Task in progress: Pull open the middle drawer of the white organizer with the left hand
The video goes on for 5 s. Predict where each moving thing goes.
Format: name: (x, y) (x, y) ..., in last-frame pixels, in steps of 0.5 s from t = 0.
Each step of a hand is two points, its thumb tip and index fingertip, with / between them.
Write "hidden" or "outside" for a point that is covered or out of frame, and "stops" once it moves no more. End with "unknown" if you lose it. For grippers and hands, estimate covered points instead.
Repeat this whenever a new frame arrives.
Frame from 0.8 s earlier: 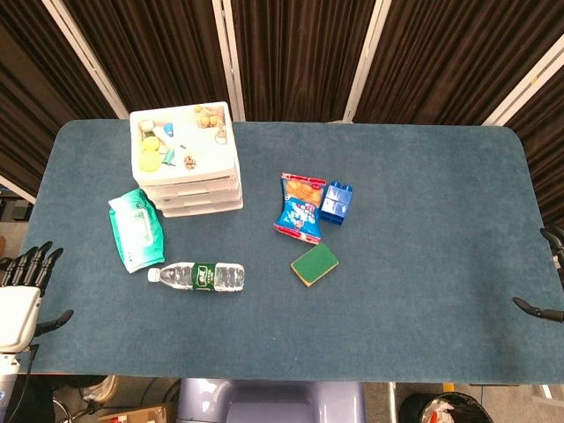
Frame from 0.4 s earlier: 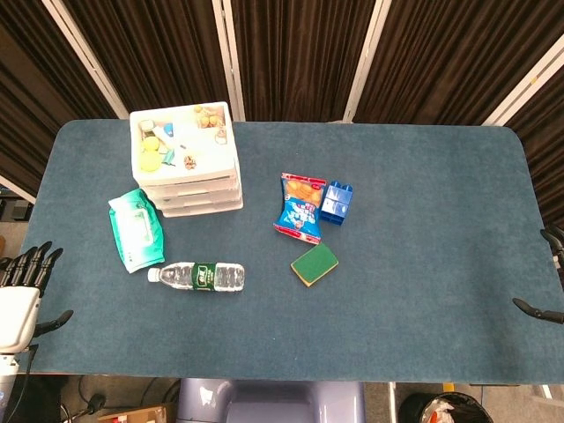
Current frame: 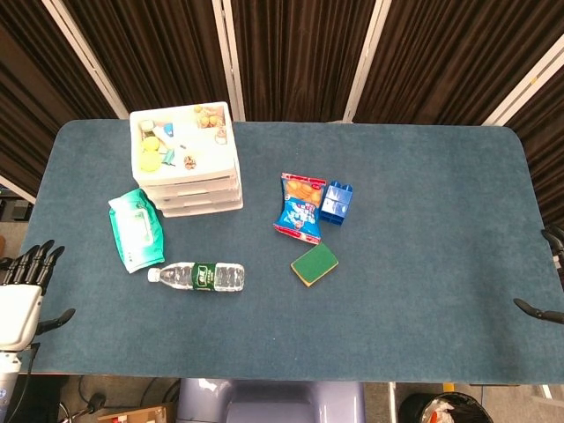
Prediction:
translucent middle drawer of the organizer: (194, 182) (194, 182) (194, 182) (194, 182) (194, 182) (194, 182) (195, 183) (197, 186) (199, 192) stops
left robot hand: (75, 309)/(64, 247) (84, 268)/(86, 232) (132, 244)/(136, 217) (182, 228)/(184, 204) (198, 226)/(200, 204) (210, 222)/(211, 201) (213, 221)/(214, 200) (217, 225)/(219, 204) (217, 234)/(221, 213) (210, 244)/(216, 222) (198, 237)/(209, 218)

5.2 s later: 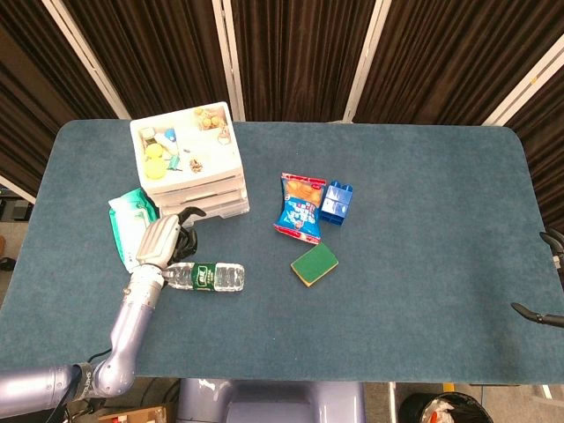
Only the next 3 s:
translucent middle drawer of the organizer: (199, 195) (199, 195) (199, 195) (201, 203) (205, 213) (209, 220) (210, 222)
left robot hand: (193, 230)/(205, 214) (174, 228)/(182, 213) (167, 231)/(176, 216) (167, 238)/(175, 226) (177, 249)/(187, 239) (180, 263)/(189, 242) (176, 281)/(177, 232)

